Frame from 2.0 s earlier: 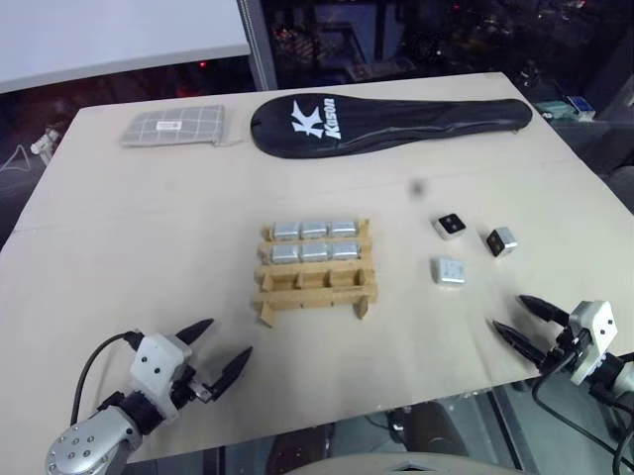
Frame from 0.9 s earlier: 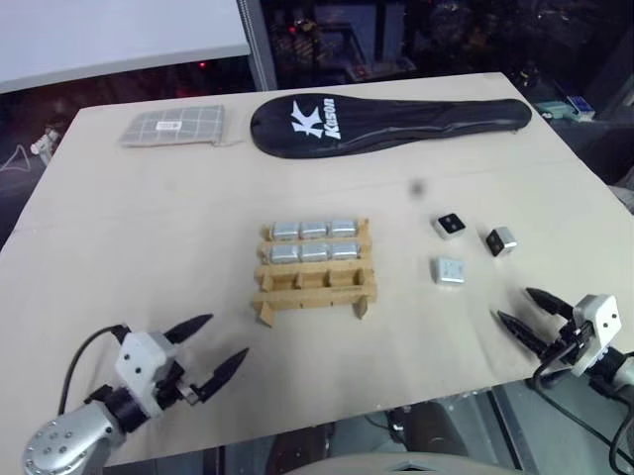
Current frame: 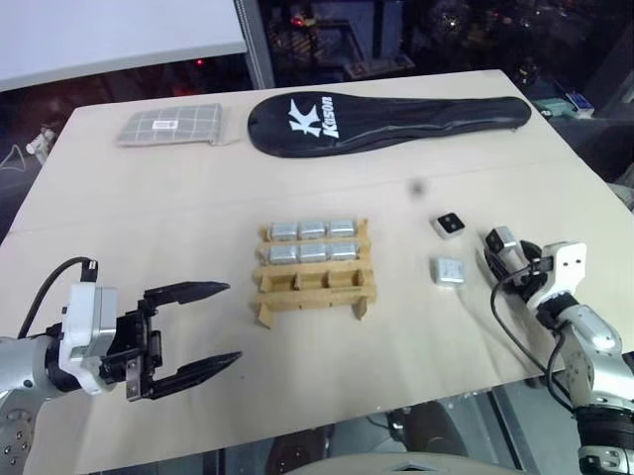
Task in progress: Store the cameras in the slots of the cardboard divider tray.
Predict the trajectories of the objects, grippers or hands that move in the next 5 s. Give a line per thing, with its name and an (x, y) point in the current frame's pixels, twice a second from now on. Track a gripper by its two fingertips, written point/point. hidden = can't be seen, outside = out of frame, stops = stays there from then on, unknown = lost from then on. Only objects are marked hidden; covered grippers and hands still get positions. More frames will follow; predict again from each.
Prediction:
small silver camera: (501, 241) (501, 239) (459, 217) (322, 234) (276, 274) (269, 278) (274, 280) (281, 284) stops
left gripper: (231, 286)/(243, 352) (231, 274)/(244, 338) (223, 270)/(238, 333) (179, 278)/(201, 338) (151, 296)/(178, 353) (147, 297)/(174, 355) (144, 293)/(170, 351) (153, 285)/(176, 344) (199, 272)/(211, 333) (211, 267)/(219, 325) (211, 268)/(217, 327)
right gripper: (484, 248)/(519, 240) (489, 240)/(512, 236) (444, 220)/(466, 212) (308, 241)/(328, 222) (262, 282)/(281, 259) (255, 286)/(275, 263) (261, 291)/(274, 255) (292, 288)/(300, 238) (391, 253)/(417, 215) (430, 274)/(469, 257) (422, 272)/(463, 263)

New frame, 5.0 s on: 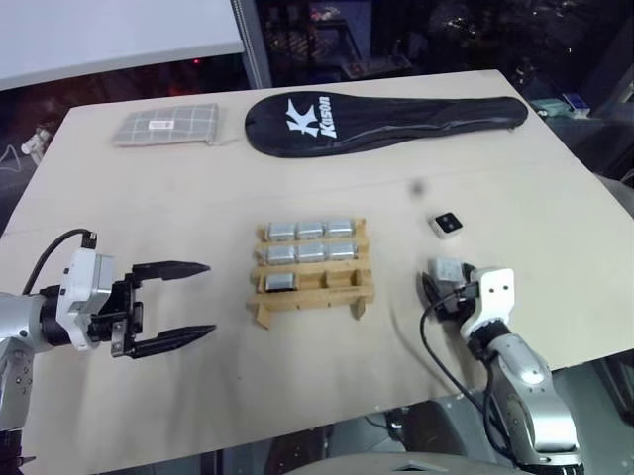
small silver camera: (446, 270) (448, 272) (432, 254) (380, 237) (345, 240) (318, 242) (320, 247) (320, 261) (317, 262) (318, 266) (318, 267)
left gripper: (211, 268)/(217, 327) (207, 268)/(213, 326) (242, 231)/(252, 281) (279, 217)/(289, 253) (298, 220)/(307, 243) (313, 222)/(321, 236) (316, 231)/(325, 248) (316, 248)/(325, 267) (313, 251)/(321, 269) (315, 254)/(323, 273) (315, 256)/(322, 275)
right gripper: (422, 272)/(463, 263) (433, 271)/(461, 264) (420, 264)/(439, 239) (372, 250)/(377, 218) (341, 253)/(339, 219) (316, 255)/(308, 220) (359, 287)/(372, 230) (467, 314)/(470, 262) (492, 330)/(491, 275) stops

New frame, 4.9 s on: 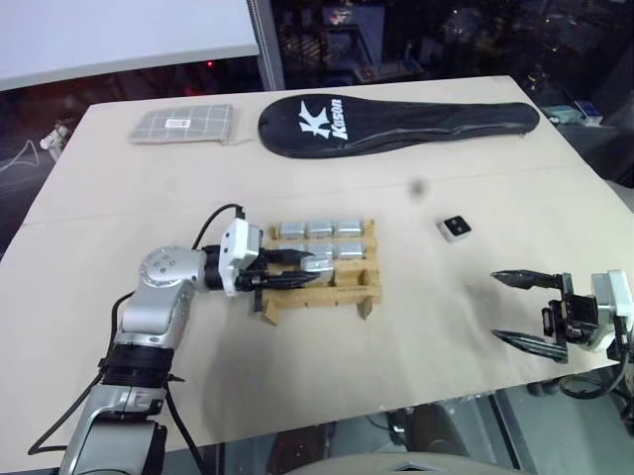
small silver camera: (455, 228) (456, 229) (457, 229) (455, 228) (457, 228) (451, 227) (440, 217) (369, 216) (338, 226) (330, 231) (335, 236)
left gripper: (314, 255)/(321, 275) (320, 256)/(328, 276) (327, 251)/(331, 288) (310, 225)/(315, 276) (261, 225)/(273, 283) (252, 225)/(264, 284) (253, 212)/(266, 266) (294, 194)/(312, 226) (313, 203)/(328, 232) (321, 215)/(331, 234) (328, 224)/(337, 237)
right gripper: (490, 332)/(489, 274) (487, 329)/(488, 273) (486, 329)/(487, 272) (476, 312)/(484, 262) (437, 245)/(469, 223) (431, 232)/(464, 220) (428, 224)/(453, 210) (363, 230)/(372, 201) (335, 241)/(335, 208) (329, 245)/(325, 212) (351, 259)/(350, 222)

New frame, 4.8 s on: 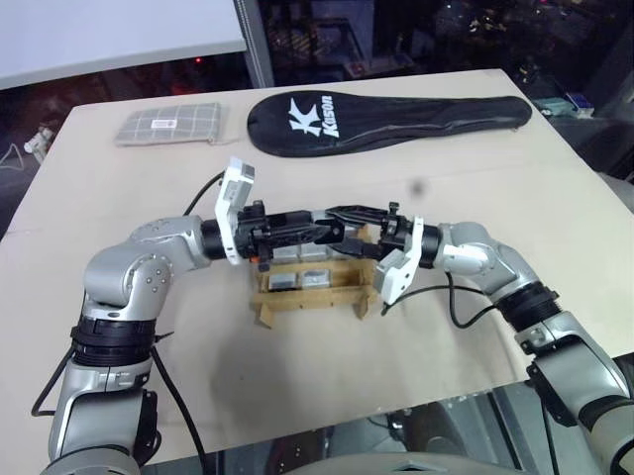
small silver camera: (330, 231) (342, 244) (355, 257) (354, 257) (355, 256) (356, 258) (356, 262) (354, 270) (353, 279) stops
left gripper: (323, 218)/(332, 230) (336, 233)/(345, 248) (350, 248)/(359, 266) (348, 247)/(357, 265) (349, 245)/(357, 265) (348, 246)/(358, 266) (348, 249)/(358, 270) (350, 249)/(356, 280) (346, 248)/(347, 295) (298, 247)/(303, 298) (225, 267)/(240, 324)
right gripper: (328, 245)/(324, 211) (386, 280)/(389, 238) (444, 315)/(455, 265) (450, 313)/(463, 267) (452, 311)/(468, 266) (452, 311)/(469, 266) (450, 311)/(467, 265) (449, 310)/(467, 265) (448, 311)/(466, 264) (434, 305)/(447, 254) (389, 290)/(392, 235)

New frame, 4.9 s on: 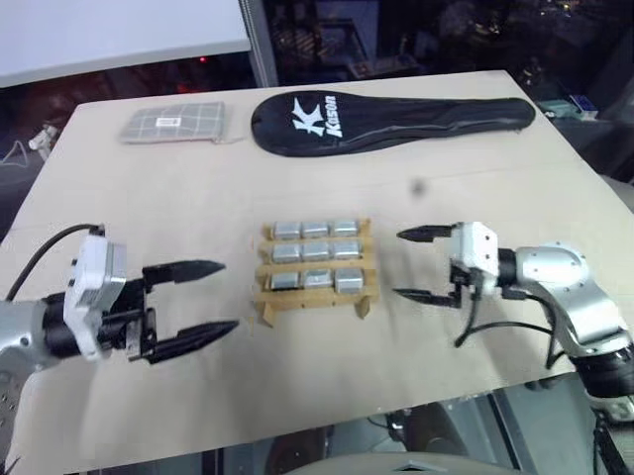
small silver camera: (348, 281) (349, 279) (350, 277) (348, 275) (347, 269) (345, 267) (343, 264) (340, 244) (343, 258) (346, 268) (348, 272)
right gripper: (392, 290)/(396, 235) (375, 292)/(375, 238) (358, 294)/(353, 242) (353, 290)/(347, 244) (353, 277)/(350, 255) (351, 275)/(348, 253) (349, 272)/(346, 250) (345, 250)/(343, 230) (349, 263)/(347, 243) (351, 274)/(349, 253) (357, 273)/(351, 242)

